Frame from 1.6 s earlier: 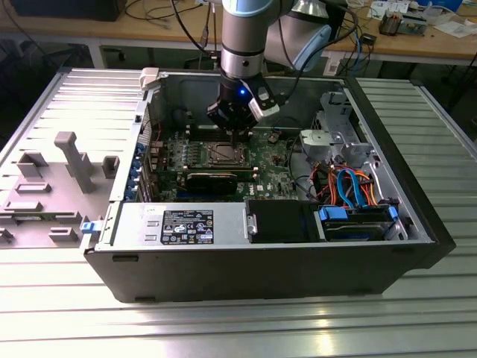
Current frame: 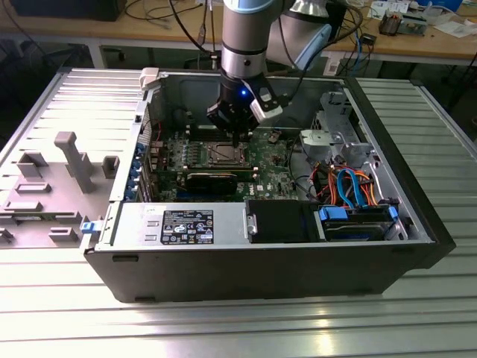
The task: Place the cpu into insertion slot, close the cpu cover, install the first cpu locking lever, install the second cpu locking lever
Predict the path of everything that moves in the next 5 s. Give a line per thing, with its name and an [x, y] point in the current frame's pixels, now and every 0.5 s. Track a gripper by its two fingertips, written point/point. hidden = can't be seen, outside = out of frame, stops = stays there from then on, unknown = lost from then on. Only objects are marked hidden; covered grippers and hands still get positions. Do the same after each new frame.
gripper: [236, 144]/[235, 144] [236, 148]/[236, 148] [236, 146]/[236, 146] [236, 143]/[236, 143] [237, 147]/[236, 147] [237, 151]/[236, 151] [236, 154]/[236, 154] stops

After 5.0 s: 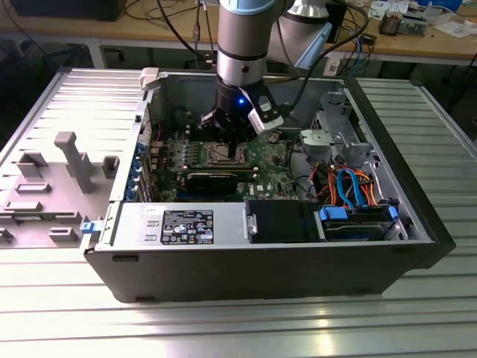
gripper: [233, 154]/[232, 154] [232, 155]/[232, 155] [229, 156]/[229, 156] [226, 156]/[225, 156] [220, 157]/[220, 157] [220, 158]/[220, 158] [220, 158]/[220, 158] [220, 158]/[220, 158] [220, 158]/[220, 158] [216, 159]/[216, 159] [212, 161]/[212, 161]

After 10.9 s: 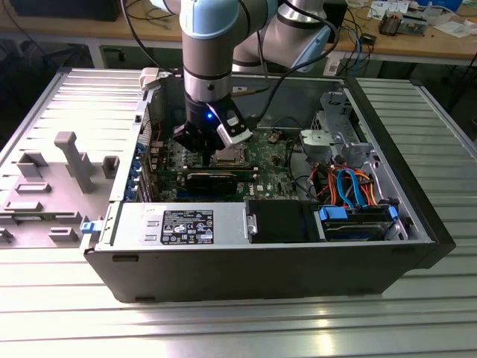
gripper: [207, 162]/[207, 162] [207, 162]/[207, 162] [207, 163]/[207, 163] [207, 164]/[207, 164] [207, 163]/[207, 163] [207, 162]/[207, 162] [207, 161]/[207, 161] [208, 161]/[208, 161] [208, 161]/[208, 161] [208, 156]/[208, 156] [211, 151]/[210, 151]

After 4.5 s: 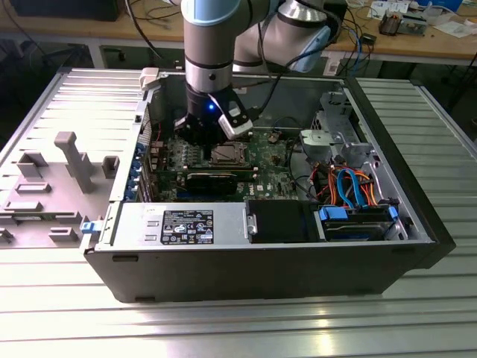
gripper: [208, 156]/[208, 156] [211, 151]/[210, 151] [215, 150]/[215, 150] [217, 144]/[217, 144] [219, 145]/[218, 145] [219, 149]/[219, 149] [219, 152]/[219, 152] [217, 155]/[216, 155] [213, 157]/[213, 157] stops

